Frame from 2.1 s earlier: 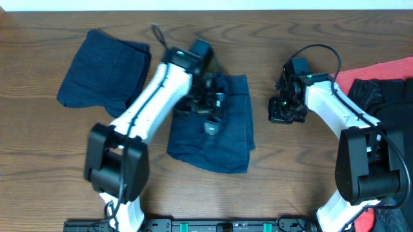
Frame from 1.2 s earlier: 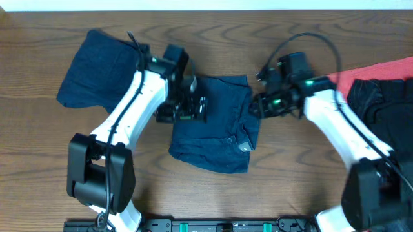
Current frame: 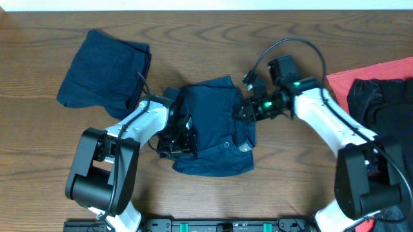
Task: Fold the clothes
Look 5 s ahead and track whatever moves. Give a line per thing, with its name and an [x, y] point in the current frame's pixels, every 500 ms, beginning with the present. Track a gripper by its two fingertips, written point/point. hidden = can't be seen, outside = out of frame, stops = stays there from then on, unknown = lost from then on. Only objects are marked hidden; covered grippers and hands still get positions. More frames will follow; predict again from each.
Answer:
navy blue shorts: [214, 128] [214, 127] [216, 127] [217, 127] [216, 127] [226, 123] [237, 120] stops
robot's left gripper: [179, 159]/[197, 158] [179, 160]/[198, 158] [177, 161]/[197, 159] [180, 159]/[200, 157] [178, 143]/[204, 142] [176, 139]/[202, 140] [198, 133]/[199, 133] [189, 133]/[201, 134] [206, 101]/[210, 102] [191, 102]/[197, 102] [189, 106]/[204, 106]
robot's right gripper: [231, 118]/[238, 116] [226, 129]/[227, 129] [251, 125]/[251, 125] [245, 122]/[249, 122] [232, 141]/[235, 140] [249, 131]/[249, 131] [263, 130]/[263, 130] [274, 129]/[280, 129] [260, 136]/[260, 136] [267, 156]/[267, 156] [257, 109]/[257, 109]

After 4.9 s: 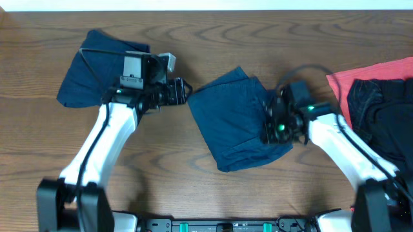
navy blue shorts: [239, 119] [240, 119] [246, 124] [252, 132] [252, 132] [252, 134] [253, 139] [248, 143] [248, 143] [243, 129] [243, 129]
robot's left gripper: [179, 92]/[193, 91] [223, 142]/[237, 147] [202, 153]/[213, 153] [183, 110]/[193, 107] [207, 123]/[223, 124] [214, 138]/[232, 140] [212, 137]/[228, 139] [189, 109]/[207, 109] [213, 156]/[226, 159] [195, 114]/[209, 112] [184, 129]/[204, 122]
robot's right gripper: [260, 133]/[260, 133] [249, 85]/[249, 85] [265, 114]/[265, 114] [276, 108]/[277, 108] [274, 97]/[277, 97] [269, 102]/[274, 102] [281, 124]/[282, 124] [273, 128]/[275, 129] [277, 114]/[277, 114] [277, 133]/[277, 133] [263, 125]/[263, 125]

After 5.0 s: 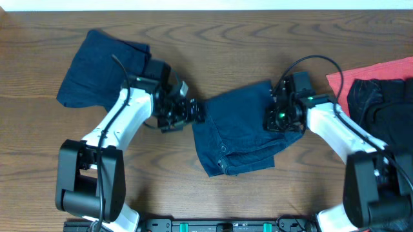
navy blue shorts: [243, 129] [245, 129] [248, 129] [245, 121] [217, 104] [139, 79] [106, 68] stops
robot's left gripper: [184, 129]/[204, 122] [204, 145]/[224, 137] [216, 142]/[231, 137] [222, 138]/[223, 138] [207, 85]/[208, 85] [101, 48]/[102, 47] [100, 89]/[108, 78] [93, 107]/[115, 98] [109, 126]/[147, 132] [102, 126]/[141, 130] [101, 126]/[141, 130]
robot's right gripper: [263, 125]/[263, 125] [261, 130]/[261, 130] [261, 130]/[261, 130] [261, 130]/[261, 130] [294, 93]/[294, 93] [294, 100]/[294, 100] [294, 102]/[294, 102] [286, 94]/[286, 94] [280, 96]/[304, 89] [280, 119]/[311, 100] [293, 134]/[332, 109]

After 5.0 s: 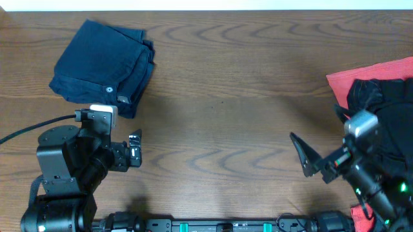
robot's left gripper: [101, 126]/[141, 130] [101, 126]/[141, 130] [101, 126]/[141, 130] [101, 126]/[141, 131] [101, 126]/[141, 131] [87, 103]/[132, 109] [100, 127]/[141, 131] [116, 129]/[151, 134] [120, 132]/[154, 136] stops
robot's right gripper: [293, 134]/[332, 109] [287, 150]/[324, 131] [279, 141]/[312, 125] [277, 142]/[309, 126] stops

